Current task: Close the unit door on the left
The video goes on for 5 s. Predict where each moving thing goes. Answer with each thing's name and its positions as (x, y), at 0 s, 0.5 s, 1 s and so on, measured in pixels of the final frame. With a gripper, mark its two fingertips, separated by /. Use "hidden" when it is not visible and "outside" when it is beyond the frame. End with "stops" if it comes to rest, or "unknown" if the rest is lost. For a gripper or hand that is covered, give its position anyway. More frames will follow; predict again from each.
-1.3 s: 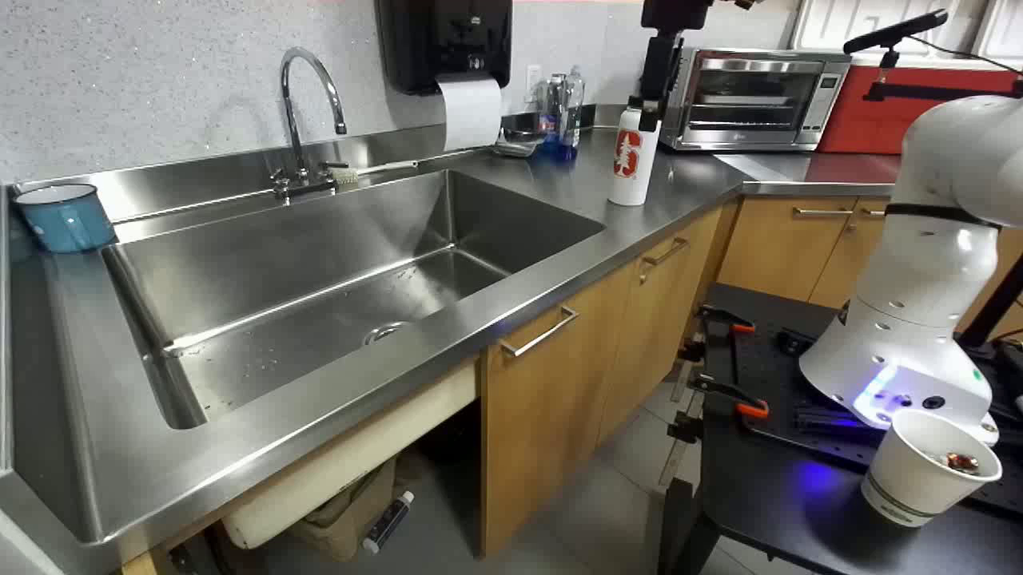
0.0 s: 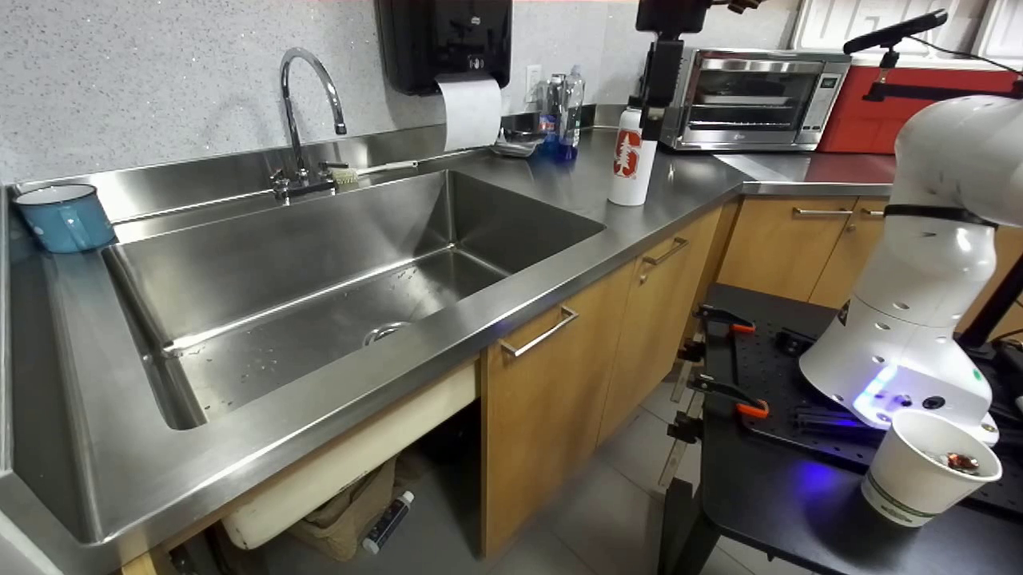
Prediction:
gripper: (643, 129)/(648, 140) (611, 200)/(649, 224) (602, 252)/(667, 284) (581, 273)/(649, 309) (528, 392)/(610, 441) (481, 515)/outside outside outside outside outside outside

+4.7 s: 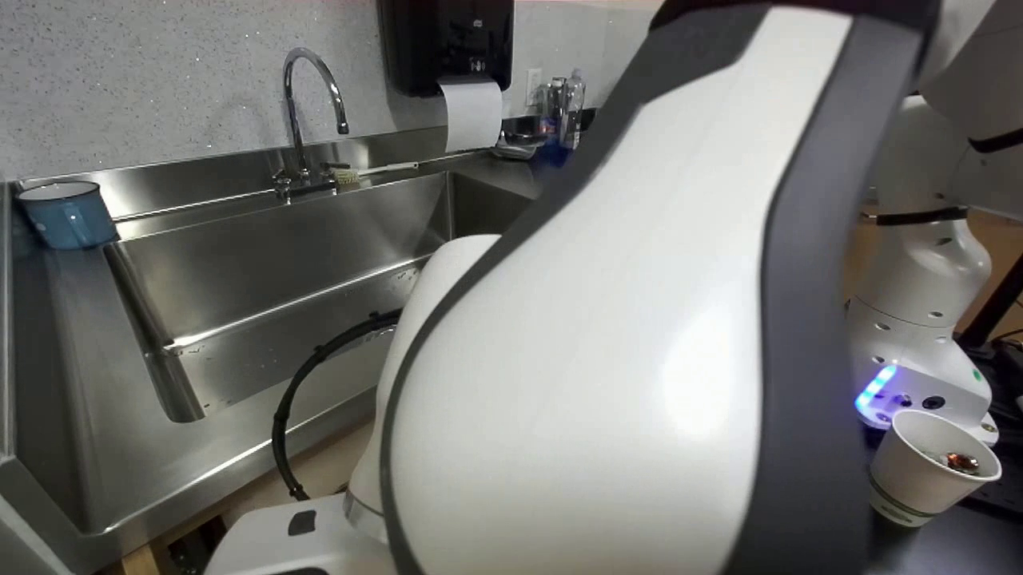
wooden cabinet door with metal handle: hidden hidden hidden hidden (173, 565) (235, 563) (292, 553) (334, 540) (361, 527) (347, 515) (339, 508)
gripper: outside outside outside outside outside outside (421, 560)/(422, 561) (422, 496)/(423, 497) (417, 448)/(418, 449) (421, 406)/(422, 407) (456, 376)/(457, 377)

